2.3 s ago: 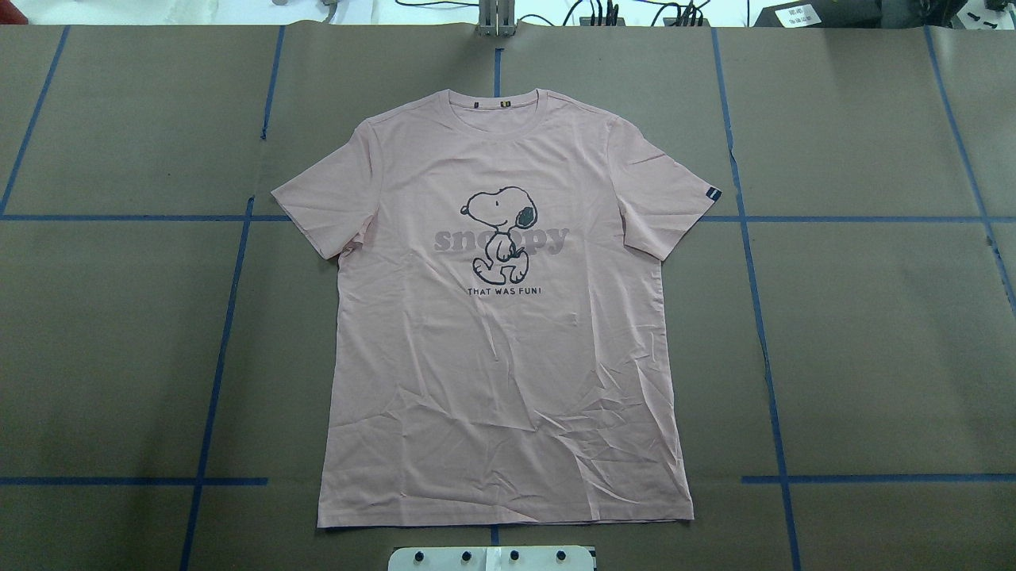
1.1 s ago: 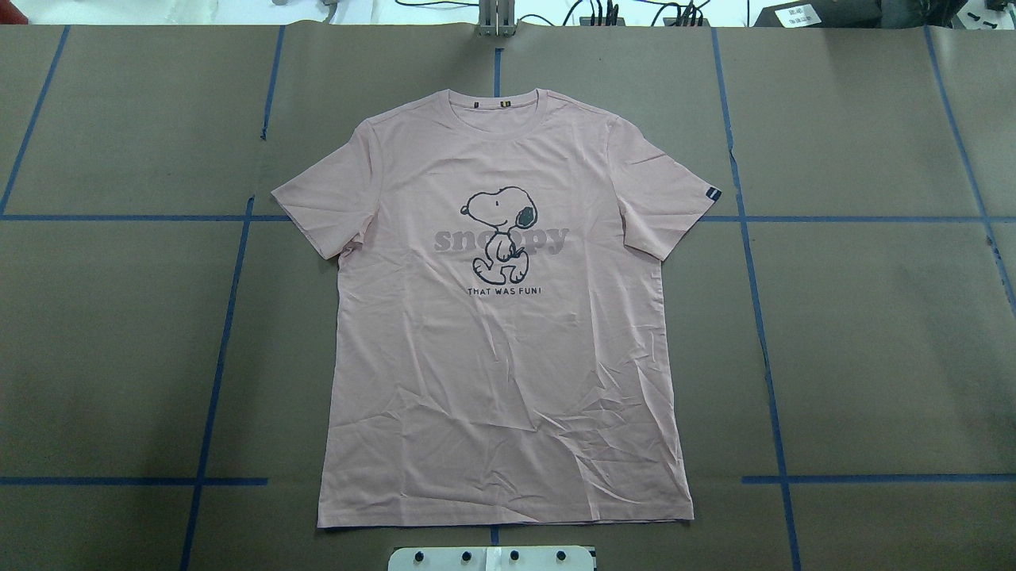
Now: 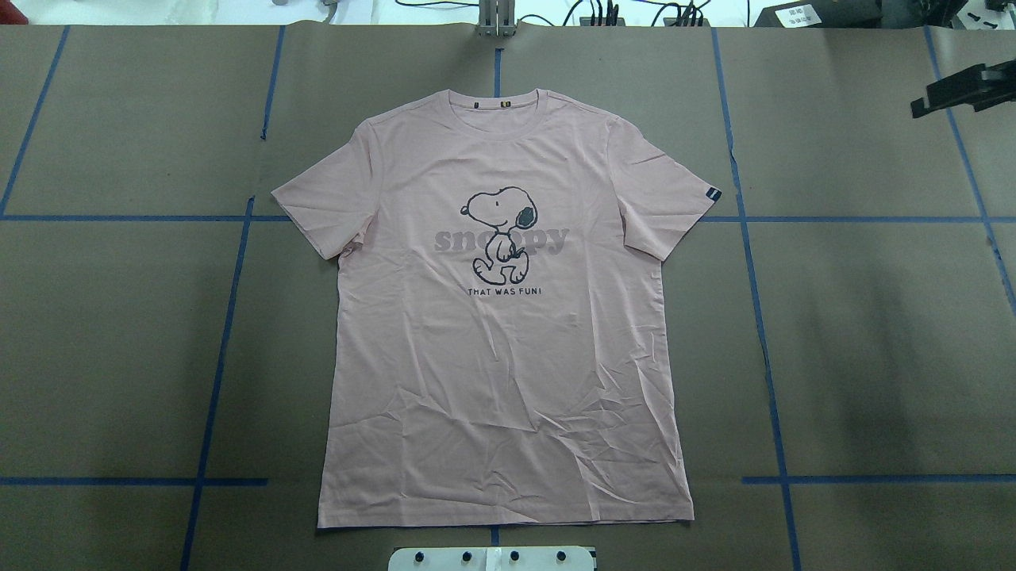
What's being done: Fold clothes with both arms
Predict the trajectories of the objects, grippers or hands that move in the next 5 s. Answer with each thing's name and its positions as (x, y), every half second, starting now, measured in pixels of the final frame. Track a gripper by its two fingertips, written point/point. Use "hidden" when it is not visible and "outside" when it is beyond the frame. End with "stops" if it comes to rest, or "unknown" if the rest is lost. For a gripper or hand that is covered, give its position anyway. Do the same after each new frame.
robot's left gripper: outside outside/(7, 111) outside/(19, 110) stops
robot's right gripper: (910, 113)/(967, 107) (710, 127)/(756, 129) (687, 160)/(723, 161) (692, 168)/(726, 169) (696, 174)/(730, 175) (695, 183)/(728, 184) (695, 189)/(727, 189) (700, 189)/(718, 190) (692, 181)/(693, 181) (592, 186)/(593, 186) (568, 196)/(580, 198)

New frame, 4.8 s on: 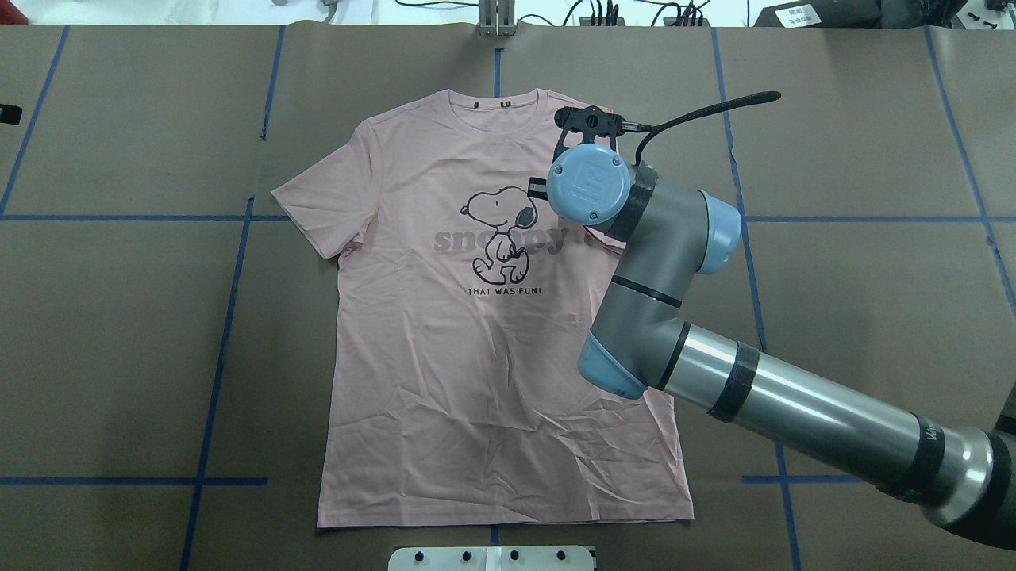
robot's left gripper: outside/(19, 115) outside/(27, 115) (90, 117)/(139, 130) (235, 173)/(264, 173) (253, 186)/(282, 186) (260, 193)/(286, 193) (264, 190)/(287, 190) (270, 193)/(290, 193) (276, 198)/(294, 198) (292, 194)/(293, 194) (336, 175)/(337, 175)
robot's right gripper: (569, 197)/(571, 197) (570, 178)/(611, 183) (644, 144)/(702, 140) (717, 143)/(775, 133) (722, 144)/(781, 135) (725, 146)/(783, 137) stops

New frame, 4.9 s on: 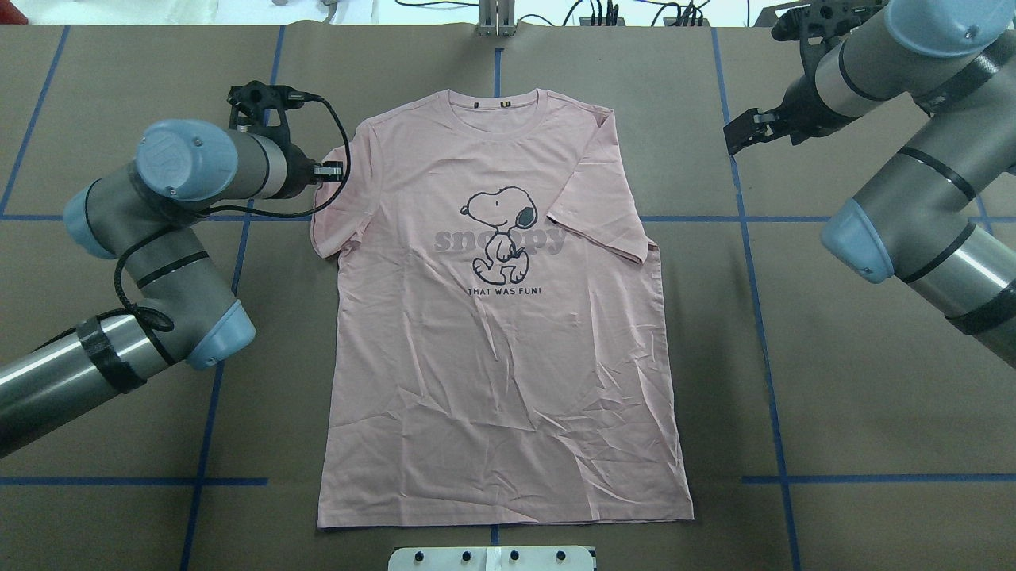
robot's left gripper: (329, 176)/(329, 176) (401, 181)/(401, 181) (399, 185)/(418, 184) (377, 186)/(433, 188) (368, 281)/(427, 280) (364, 430)/(424, 426) (322, 495)/(375, 490) (315, 500)/(356, 496) (321, 509)/(352, 507) (337, 514)/(338, 514) (341, 514)/(342, 514)
robot's right gripper: (729, 149)/(787, 140) (729, 149)/(787, 140) (728, 150)/(786, 140) (696, 165)/(756, 162) (650, 282)/(712, 289) (635, 422)/(696, 431) (631, 452)/(692, 460) (631, 452)/(692, 460) (632, 452)/(693, 460) (631, 454)/(693, 462) (638, 477)/(682, 486)

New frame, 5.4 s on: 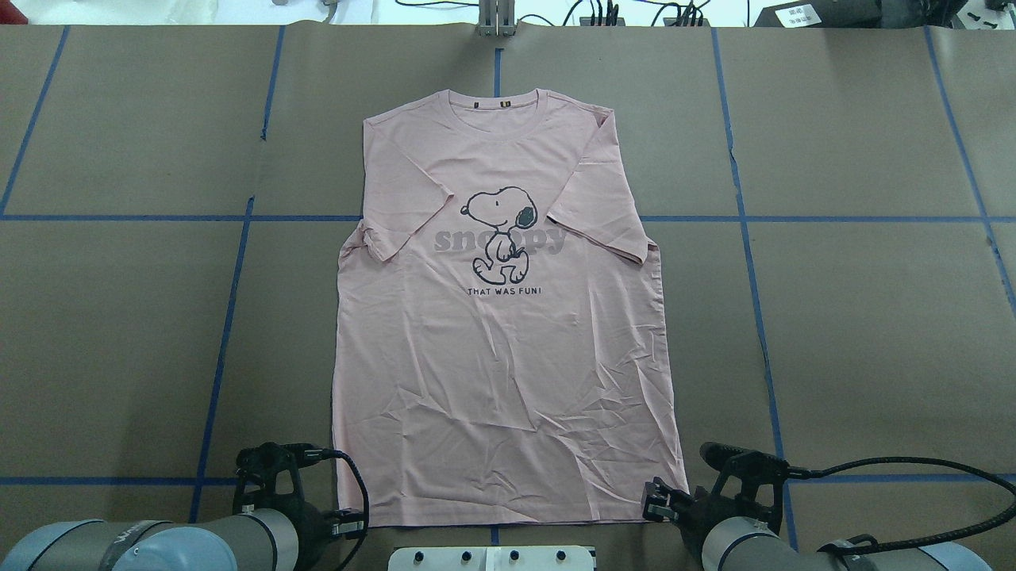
pink Snoopy T-shirt: (503, 316) (503, 316) (503, 316) (503, 316) (503, 316) (506, 321) (512, 361) (504, 307) (500, 269) (500, 260) (499, 257)
robot's left gripper: (348, 515)/(349, 515) (350, 515)/(351, 515) (350, 515)/(352, 515) (350, 515)/(352, 515) (352, 516)/(353, 516) (352, 522)/(353, 522) (321, 522)/(323, 522) (327, 386)/(329, 386) (319, 249)/(321, 249) (330, 195)/(332, 195) (335, 175)/(336, 175)
robot's right gripper: (655, 484)/(694, 492) (669, 487)/(704, 494) (671, 492)/(699, 497) (670, 499)/(696, 504) (683, 506)/(685, 507) (686, 507)/(688, 507) (737, 505)/(738, 506) (678, 378)/(680, 378) (677, 219)/(678, 219) (654, 178)/(655, 178) (639, 165)/(640, 165)

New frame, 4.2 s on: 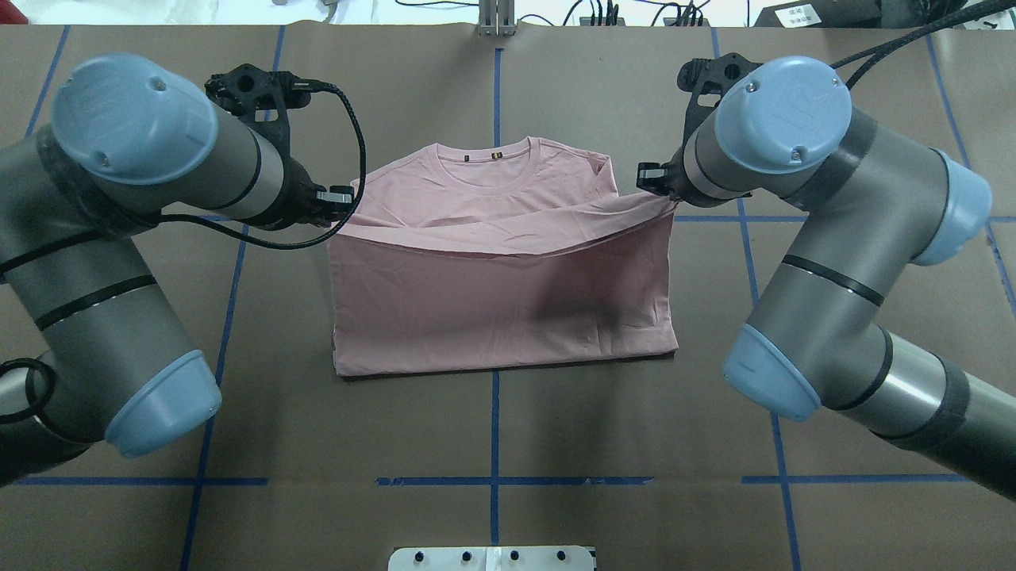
robot's left gripper: (325, 218)/(327, 218) (332, 178)/(334, 178) (334, 179)/(336, 179) (335, 185)/(336, 185) (335, 188)/(336, 188) (334, 189)/(336, 189) (330, 190)/(340, 190) (303, 182)/(352, 190) (273, 256)/(330, 259) (319, 335)/(352, 331) (328, 358)/(359, 355)
robot's right gripper: (672, 193)/(674, 193) (643, 168)/(644, 168) (640, 167)/(641, 167) (640, 167)/(641, 167) (639, 160)/(640, 160) (640, 158)/(641, 158) (639, 159)/(642, 159) (628, 147)/(674, 144) (665, 147)/(721, 139) stops

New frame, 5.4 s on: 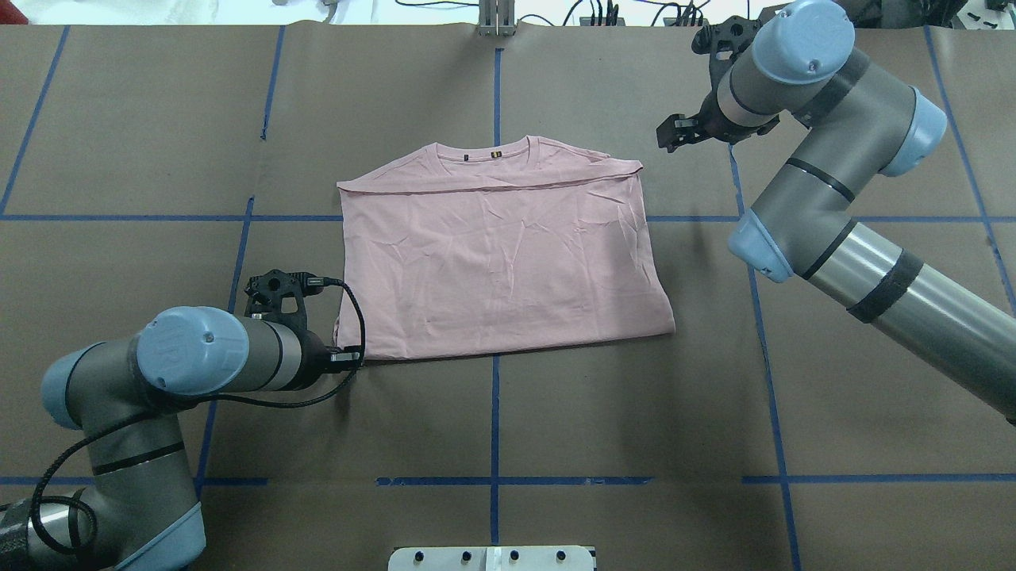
pink Snoopy T-shirt: (500, 251) (500, 251) (500, 251) (500, 251) (492, 248) (478, 244) (442, 227) (401, 199) (390, 189) stops
robot's left gripper: (330, 363)/(359, 362) (330, 360)/(360, 358) (325, 345)/(357, 343) (337, 341)/(367, 340) (351, 340)/(355, 340) (329, 303)/(330, 303) (268, 184)/(268, 184) (261, 96)/(262, 96) (230, 79)/(257, 89) (204, 73)/(255, 91) (204, 72)/(255, 91)
robot's right gripper: (670, 148)/(726, 140) (670, 147)/(727, 140) (671, 147)/(727, 140) (672, 148)/(729, 141) (673, 149)/(729, 141) (672, 149)/(728, 141) (673, 149)/(729, 142) (669, 149)/(726, 142) (598, 144)/(652, 152) (522, 186)/(555, 204) (515, 212)/(537, 227)

